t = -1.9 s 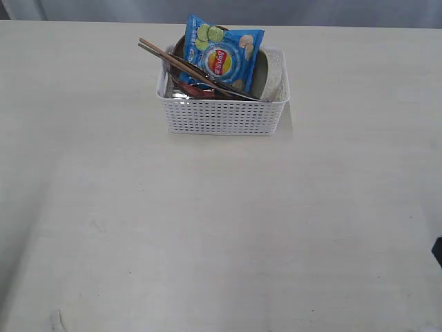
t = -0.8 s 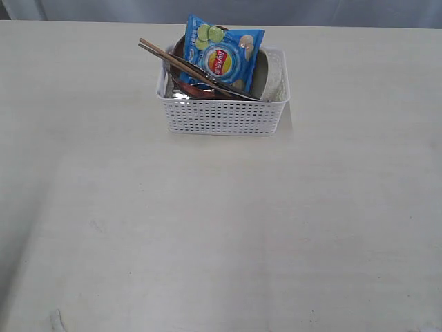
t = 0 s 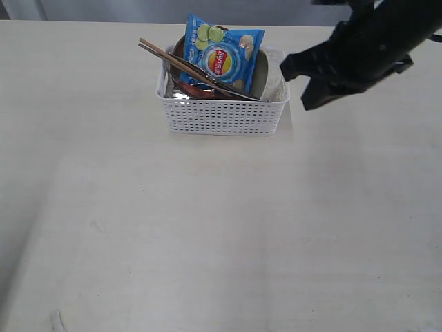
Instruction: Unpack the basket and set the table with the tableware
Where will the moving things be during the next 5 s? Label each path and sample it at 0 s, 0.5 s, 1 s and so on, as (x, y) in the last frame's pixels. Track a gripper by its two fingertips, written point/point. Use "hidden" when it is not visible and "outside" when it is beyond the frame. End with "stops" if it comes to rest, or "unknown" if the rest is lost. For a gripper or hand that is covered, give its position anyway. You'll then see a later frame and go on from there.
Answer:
silver fork: (218, 82) (218, 82) (218, 82) (218, 82) (219, 81) (221, 81) (218, 70) (201, 56) (153, 126) (129, 171) (137, 179)
wooden chopstick: (188, 71) (188, 71) (188, 71) (188, 71) (188, 71) (188, 70) (190, 72) (194, 78) stops
wooden chopstick: (189, 70) (189, 70) (189, 70) (189, 70) (189, 70) (189, 69) (191, 71) (198, 77) stops
robot's right gripper: (308, 103)/(309, 103) (234, 32)/(234, 32) (199, 66)/(207, 60) (218, 85)/(227, 75) (218, 96)/(226, 87) (220, 92)/(221, 91) (216, 66)/(217, 65) (198, 42)/(199, 41) (115, 113)/(116, 112) (128, 171)/(129, 171) (140, 181)/(141, 181)

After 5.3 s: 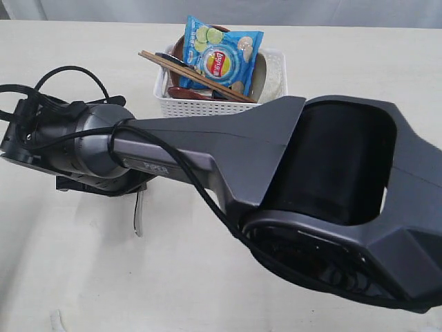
silver fork: (139, 183) (140, 183) (140, 183) (140, 183) (140, 183) (138, 182) (133, 182) (130, 182) (130, 182) (127, 183) (122, 184)
robot's right gripper: (140, 182)/(142, 182) (141, 185)/(143, 185) (130, 189)/(154, 185) (114, 182)/(145, 177) (149, 139)/(164, 136) (155, 139)/(155, 139) (124, 137)/(124, 137) (122, 148)/(122, 148) (113, 153)/(139, 146) (110, 152)/(123, 149) (115, 153)/(116, 152)

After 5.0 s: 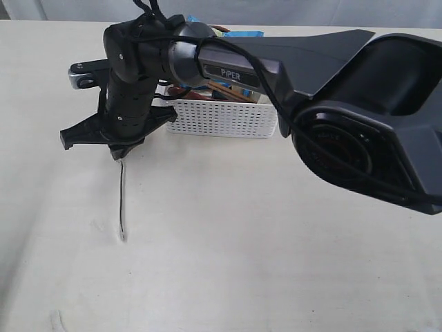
silver fork: (122, 184) (132, 172) (141, 178) (135, 178) stops
robot's right gripper: (115, 153)/(116, 152) (135, 130)/(136, 129) (137, 148)/(138, 148) (121, 154)/(144, 143) (72, 97)/(102, 85) (116, 20)/(116, 19) (214, 42)/(214, 42) (215, 53)/(221, 45) (171, 88)/(179, 71) (173, 94)/(182, 77) (178, 94)/(180, 91)

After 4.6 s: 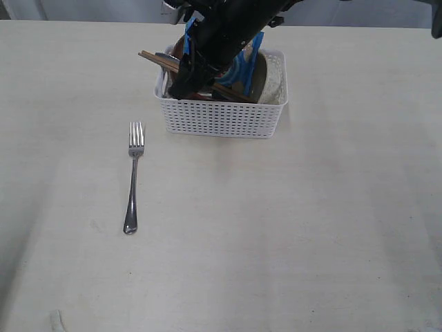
dark wooden spoon: (203, 97) (206, 97) (276, 111) (347, 125) (401, 138) (391, 143) stops
wooden chopstick: (194, 78) (198, 79) (199, 79) (199, 80) (200, 80) (200, 80) (200, 80) (200, 80) (201, 73) (204, 54) (246, 11)
wooden chopstick: (198, 77) (201, 77) (202, 78) (202, 78) (203, 78) (203, 78) (203, 78) (203, 78) (204, 71) (206, 52) (251, 11)
silver table knife: (203, 78) (207, 78) (207, 78) (207, 79) (208, 79) (208, 79) (208, 79) (208, 79) (208, 74) (209, 61) (243, 13)
robot's right gripper: (173, 94)/(182, 77) (178, 91)/(179, 89) (172, 16)/(174, 14) outside (381, 103)/(383, 104) (357, 68)/(380, 75) (213, 10)/(227, 2) (144, 34)/(164, 15) (175, 78)/(190, 57) (181, 57)/(184, 54) outside

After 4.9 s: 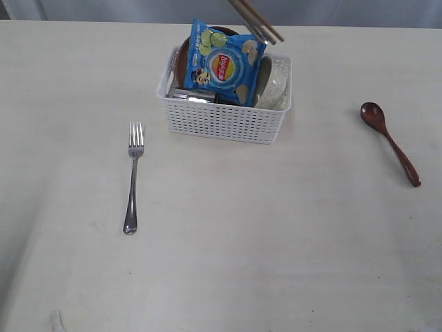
wooden chopstick: (237, 1) (284, 50) (331, 98) (365, 139) (351, 147) (351, 147) (351, 147) (351, 147) (351, 147) (350, 147) (344, 146)
wooden chopstick: (242, 1) (289, 51) (336, 101) (376, 142) (384, 147) stops
silver table knife: (233, 3) (281, 53) (329, 102) (366, 142) (360, 144) stops
robot's right gripper: outside (336, 8)/(341, 7) (355, 107)/(360, 107) (351, 122)/(355, 122) (351, 99)/(374, 100) (360, 138)/(370, 139) (357, 133)/(367, 133) (354, 131)/(364, 131) (356, 131)/(366, 131) (354, 141)/(363, 141) (353, 149)/(362, 148)

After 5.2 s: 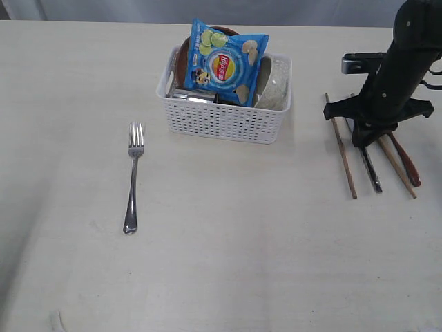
silver table knife: (362, 144) (341, 99) (193, 96) (80, 148) (99, 172) (107, 179) (110, 176) stops
robot's right gripper: (354, 148)/(362, 148) (346, 99)/(354, 99) (184, 92)/(194, 92) (73, 136)/(84, 137) (102, 167)/(112, 167) (102, 170)/(112, 170) (102, 166)/(116, 167) (90, 156)/(113, 158) (155, 25)/(180, 17) outside (260, 2)/outside

